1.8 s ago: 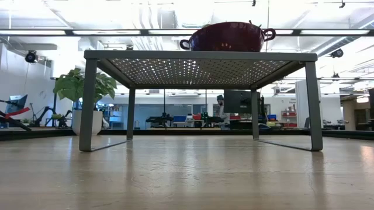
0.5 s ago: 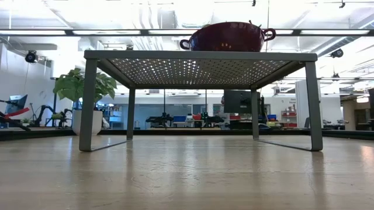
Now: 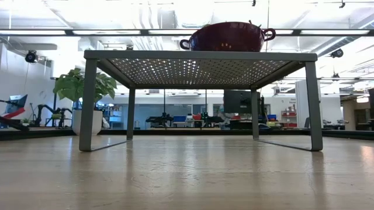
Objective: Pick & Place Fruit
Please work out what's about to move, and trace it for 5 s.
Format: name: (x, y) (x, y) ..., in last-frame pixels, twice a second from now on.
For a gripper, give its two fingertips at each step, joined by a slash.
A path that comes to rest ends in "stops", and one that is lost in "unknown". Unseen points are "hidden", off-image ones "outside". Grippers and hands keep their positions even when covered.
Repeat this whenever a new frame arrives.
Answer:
orange papaya: hidden (214, 0) (218, 1) (221, 7) (223, 12) (222, 14) (221, 18) (220, 19) (218, 21) stops
robot's left gripper: outside outside (213, 7)/outside (211, 22)/(218, 15) (213, 28)/(221, 22) (213, 29)/(223, 20) (215, 15)/(225, 5) (214, 15)/(223, 5) (211, 15)/(220, 5) outside outside

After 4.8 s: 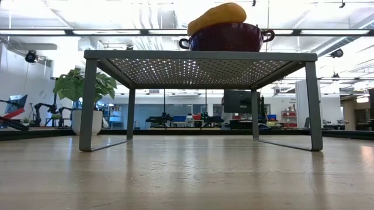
robot's right gripper: outside outside outside (304, 18)/(304, 18) (297, 30)/(297, 30) (294, 45)/(294, 45) (295, 61)/(295, 61) stops

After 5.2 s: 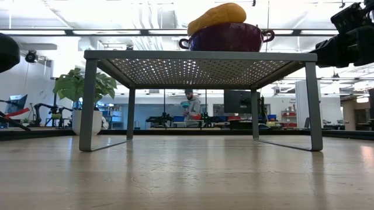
grey knife: hidden hidden hidden hidden (153, 4) (153, 12) (152, 23) (147, 33) (151, 44) (155, 54) (155, 54)
robot's left gripper: outside outside outside outside (150, 5)/(144, 7) (155, 2)/(150, 3) (154, 17)/(150, 18) (152, 45)/(147, 46) (153, 56)/(148, 57) (155, 59)/(151, 60) (156, 58)/(151, 59)

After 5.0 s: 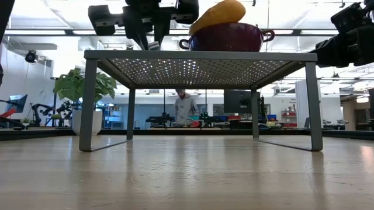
robot's left gripper: (157, 58)/(152, 59) (157, 57)/(145, 59) (166, 21)/(150, 25) outside outside outside (106, 13)/(102, 11) (112, 32)/(109, 31) (97, 36)/(92, 35) (87, 52)/(82, 51) (86, 52)/(81, 51)

